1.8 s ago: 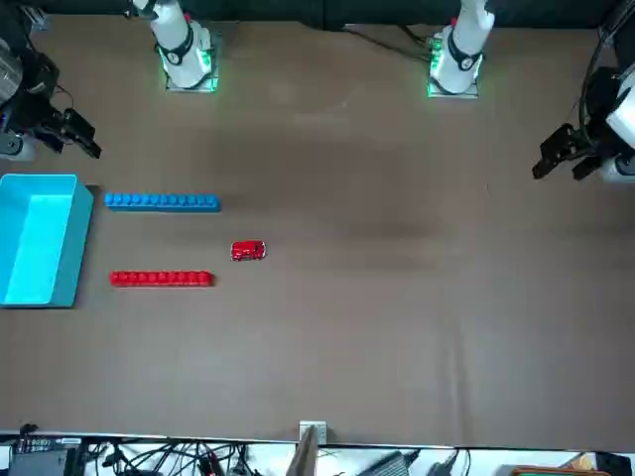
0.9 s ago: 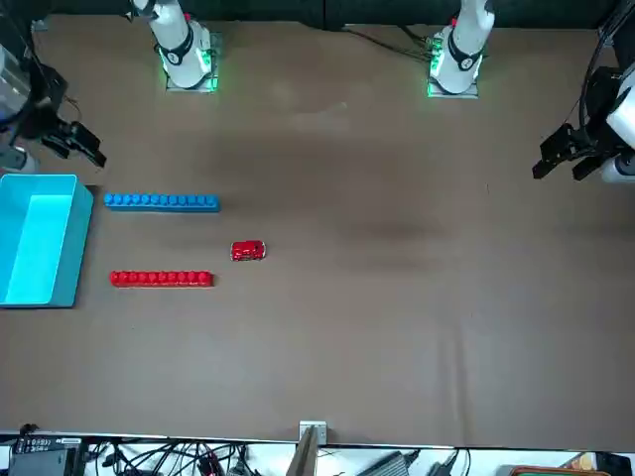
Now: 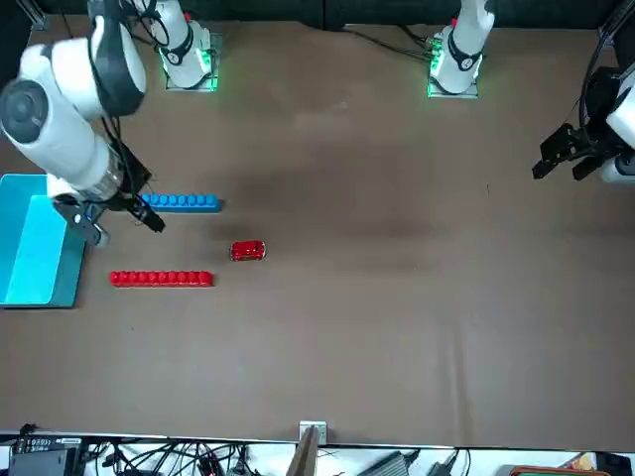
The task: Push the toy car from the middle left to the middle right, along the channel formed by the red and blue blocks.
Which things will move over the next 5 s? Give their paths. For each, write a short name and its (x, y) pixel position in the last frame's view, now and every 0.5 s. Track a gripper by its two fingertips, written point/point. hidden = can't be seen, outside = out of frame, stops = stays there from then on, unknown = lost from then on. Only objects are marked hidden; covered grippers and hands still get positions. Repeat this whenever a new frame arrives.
left gripper: (161, 230)/(132, 212) (177, 254)/(156, 234) (195, 261)/(180, 240) (213, 266)/(203, 244) (224, 268)/(220, 244) (229, 267)/(229, 244) (234, 266)/(236, 243) stops

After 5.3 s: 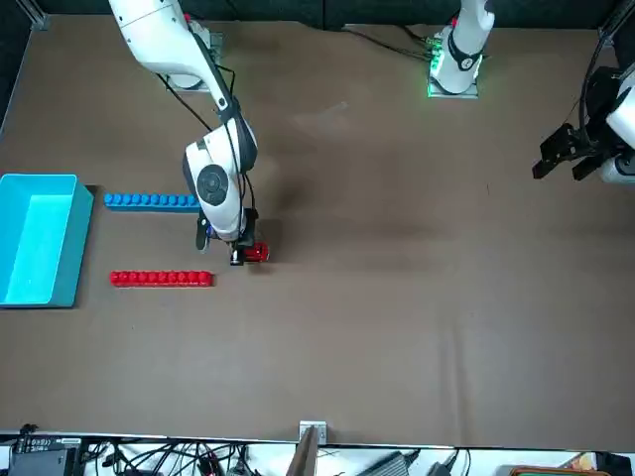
red toy car: (252, 252) (258, 253) (263, 254) (271, 255) (276, 255) (282, 256) (240, 253) (184, 251) (112, 249) (104, 248) (104, 248)
left gripper: (237, 264)/(240, 245) (242, 265)/(245, 246) (249, 265)/(252, 246) (257, 266)/(260, 247) (262, 266)/(265, 247) (268, 266)/(271, 248) (264, 275)/(267, 254) (259, 282)/(262, 260) (251, 285)/(254, 262) (223, 288)/(224, 265) (187, 283)/(180, 260)

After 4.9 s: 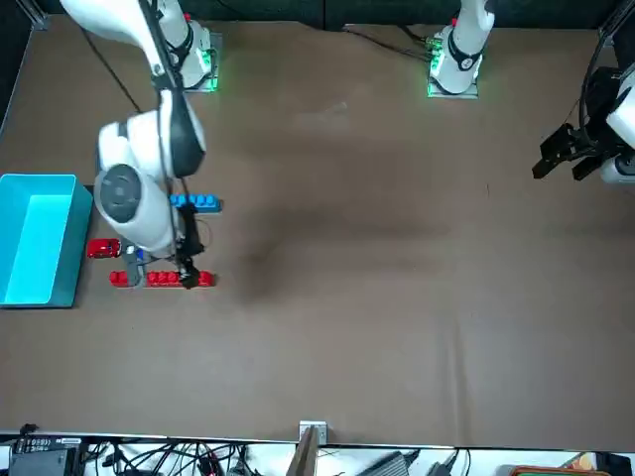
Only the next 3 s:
left gripper: (189, 288)/(184, 264) (175, 260)/(159, 240) (160, 232)/(135, 217) (145, 207)/(112, 196) (130, 192)/(93, 185) (114, 176)/(74, 172) (97, 159)/(56, 158)

